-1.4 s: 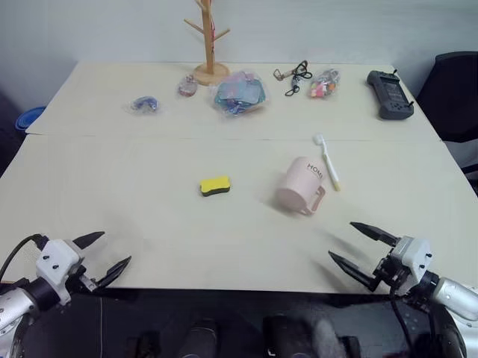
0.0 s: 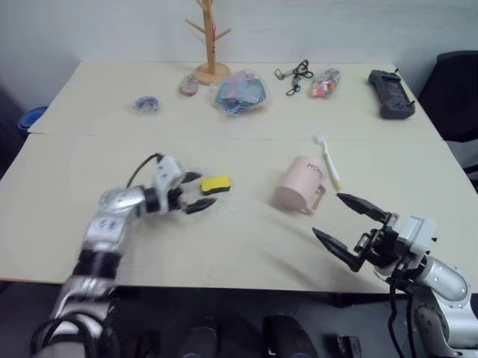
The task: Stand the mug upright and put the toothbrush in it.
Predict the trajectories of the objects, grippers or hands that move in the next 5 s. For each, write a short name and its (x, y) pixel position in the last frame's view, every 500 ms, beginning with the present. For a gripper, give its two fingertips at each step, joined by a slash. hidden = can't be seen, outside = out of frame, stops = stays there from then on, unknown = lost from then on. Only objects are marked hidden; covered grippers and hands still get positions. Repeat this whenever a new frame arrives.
yellow and black sponge: (215, 186) (163, 200) (98, 218) (34, 236) (25, 237) (23, 239) (15, 248) (17, 246) stops
pink mug: (301, 184) (302, 184) (303, 184) (304, 184) (298, 183) (297, 182) (279, 179) (252, 186) (226, 193) (221, 195) (221, 195)
white toothbrush: (328, 162) (329, 162) (330, 162) (331, 162) (326, 160) (326, 159) (318, 157) (320, 158) stops
left gripper: (202, 175)/(217, 199) (156, 172)/(179, 190) (87, 182)/(114, 192) (17, 192)/(50, 194) (128, 205)/(147, 233) (154, 212)/(168, 247) (156, 217)/(174, 252) (144, 214)/(164, 245) (132, 212)/(154, 239) (136, 207)/(157, 234) (147, 198)/(168, 227)
right gripper: (336, 194)/(312, 227) (326, 192)/(304, 227) (313, 188)/(294, 224) (301, 183)/(284, 222) (366, 221)/(343, 243) (336, 199)/(314, 202) (299, 185)/(293, 195) (287, 183)/(278, 200) (275, 180)/(263, 205) (305, 180)/(290, 204) (322, 164)/(304, 178)

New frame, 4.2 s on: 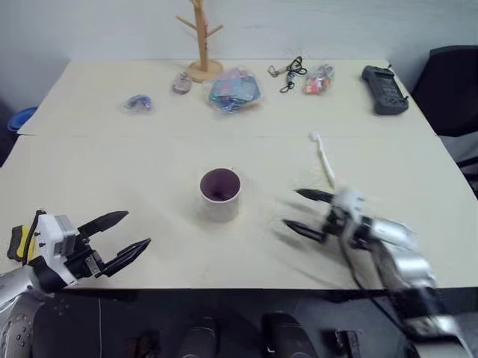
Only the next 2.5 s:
white toothbrush: (323, 159) (323, 159) (323, 159) (309, 144) (275, 148) (236, 171)
left gripper: (128, 212)/(151, 239) (140, 203)/(162, 231) (152, 195)/(173, 224) (155, 193)/(176, 222) (153, 194)/(174, 222) (149, 196)/(171, 222)
right gripper: (295, 190)/(282, 220) (312, 174)/(296, 194) (329, 158)/(309, 168) (314, 152)/(306, 156) (277, 150)/(273, 162) (229, 154)/(224, 180)

